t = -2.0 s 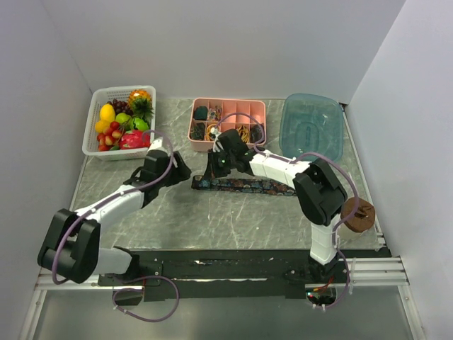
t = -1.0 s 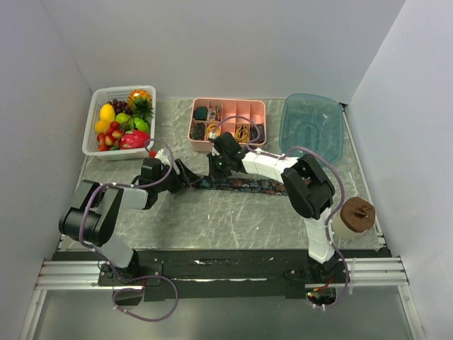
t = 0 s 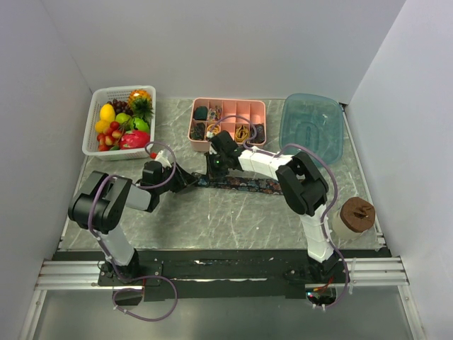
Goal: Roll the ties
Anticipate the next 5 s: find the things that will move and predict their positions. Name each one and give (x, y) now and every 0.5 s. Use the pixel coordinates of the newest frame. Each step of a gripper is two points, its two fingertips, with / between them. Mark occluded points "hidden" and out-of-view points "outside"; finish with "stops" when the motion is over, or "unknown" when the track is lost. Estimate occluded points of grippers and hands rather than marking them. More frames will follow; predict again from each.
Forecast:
robot's left gripper: (194, 181)/(198, 179) (196, 175)/(200, 174) (200, 173)/(203, 173) (201, 175)/(205, 175) (205, 176)/(209, 176) (205, 176)/(216, 177) (204, 178)/(216, 179) (207, 175)/(219, 175) (184, 170)/(199, 167) (186, 179)/(201, 172) (191, 180)/(205, 173)
robot's right gripper: (206, 180)/(206, 180) (202, 181)/(202, 181) (202, 182)/(202, 182) (205, 182)/(205, 182) (211, 173)/(211, 173) (218, 175)/(218, 175) (219, 172)/(219, 172) (219, 171)/(219, 171) (215, 171)/(215, 171) (208, 175)/(208, 175) (211, 175)/(211, 175)

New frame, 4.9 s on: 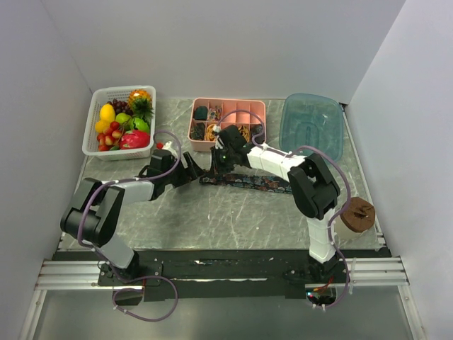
robot's left gripper: (190, 179)/(205, 173) (196, 177)/(209, 172) (202, 176)/(211, 172) (196, 177)/(208, 171) (199, 178)/(199, 178) (210, 184)/(210, 184) (212, 180)/(212, 180) (212, 181)/(212, 181) (209, 181)/(212, 181) (195, 185)/(209, 184) (189, 180)/(203, 175)
robot's right gripper: (211, 175)/(211, 175) (215, 175)/(215, 175) (215, 173)/(215, 173) (217, 169)/(217, 169) (214, 157)/(214, 157) (215, 165)/(215, 165) (213, 169)/(213, 169) (211, 169)/(211, 169) (217, 166)/(217, 166) (222, 156)/(222, 156) (217, 172)/(217, 172)

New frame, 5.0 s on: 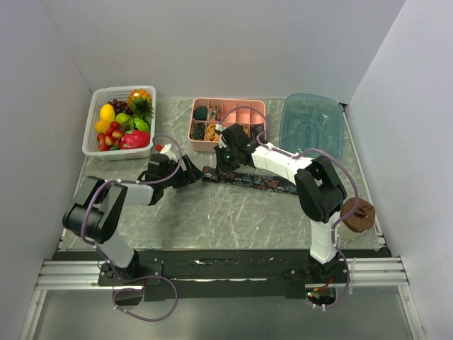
dark floral tie: (253, 181) (253, 181) (253, 181) (253, 180) (253, 180) (249, 179) (246, 178) (244, 180) (245, 181) stops
robot's left gripper: (190, 179)/(204, 175) (197, 174)/(209, 170) (200, 173)/(210, 169) (203, 172)/(211, 168) (206, 171)/(209, 170) (202, 169)/(206, 168) (199, 170)/(204, 170) (196, 177)/(201, 176) (195, 180)/(200, 180) (199, 179)/(204, 179) (202, 180)/(207, 180)
robot's right gripper: (217, 173)/(217, 173) (218, 174)/(218, 174) (218, 172)/(218, 172) (219, 171)/(219, 171) (217, 172)/(217, 172) (210, 172)/(210, 172) (204, 174)/(204, 174) (200, 181)/(200, 181) (200, 184)/(200, 184) (206, 176)/(206, 176) (218, 179)/(218, 179)

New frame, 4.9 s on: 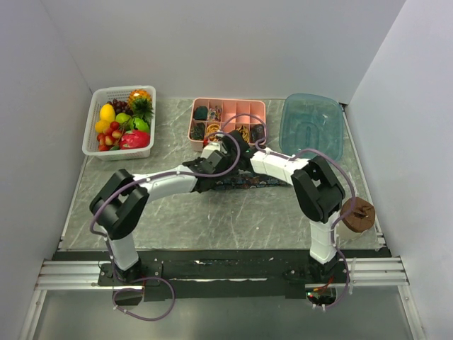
robot's left gripper: (201, 180)/(206, 180) (199, 180)/(213, 182) (203, 178)/(218, 181) (213, 179)/(227, 181) (213, 178)/(229, 180) (200, 169)/(219, 169) (187, 181)/(203, 176) (199, 185)/(211, 179) (206, 184)/(215, 179) (212, 184)/(217, 180) (212, 183)/(216, 181)
robot's right gripper: (216, 179)/(216, 179) (225, 181)/(225, 181) (228, 181)/(228, 181) (232, 177)/(232, 177) (229, 175)/(229, 175) (222, 172)/(222, 172) (219, 173)/(219, 173) (221, 176)/(221, 176) stops

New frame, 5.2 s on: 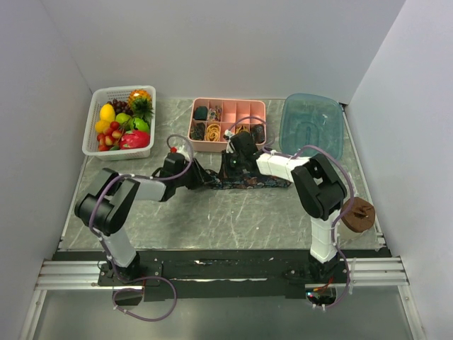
robot's left gripper: (210, 181)/(214, 179) (205, 180)/(211, 180) (204, 181)/(210, 182) (210, 181)/(216, 182) (211, 181)/(220, 184) (211, 179)/(224, 182) (219, 178)/(231, 180) (230, 182)/(242, 184) (228, 179)/(242, 181) (211, 170)/(227, 170) (201, 182)/(218, 179)
robot's right gripper: (218, 178)/(218, 178) (214, 180)/(214, 180) (214, 183)/(214, 183) (222, 181)/(222, 181) (229, 182)/(229, 182) (234, 182)/(234, 182) (234, 180)/(234, 180) (239, 178)/(239, 178) (236, 176)/(236, 176) (230, 179)/(230, 179) (232, 178)/(232, 178)

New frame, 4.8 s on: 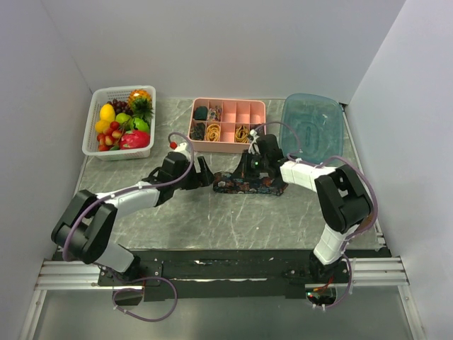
dark floral tie: (250, 184) (248, 184) (244, 184) (245, 184) (245, 184) (244, 185) (241, 187) (239, 188) (239, 189) (238, 190) (237, 195)
robot's left gripper: (198, 181)/(215, 178) (205, 183)/(220, 179) (211, 183)/(223, 178) (213, 183)/(220, 179) (214, 183)/(221, 179) (214, 183)/(222, 179) (210, 182)/(220, 179) (207, 181)/(218, 179) (208, 181)/(220, 180) (209, 180)/(222, 181) (211, 178)/(225, 178)
robot's right gripper: (232, 176)/(232, 176) (232, 178)/(232, 178) (230, 181)/(230, 181) (228, 184)/(228, 184) (228, 175)/(228, 175) (227, 178)/(227, 178) (221, 179)/(221, 179) (220, 179)/(220, 179) (222, 180)/(222, 180) (222, 185)/(222, 185) (221, 190)/(221, 190)

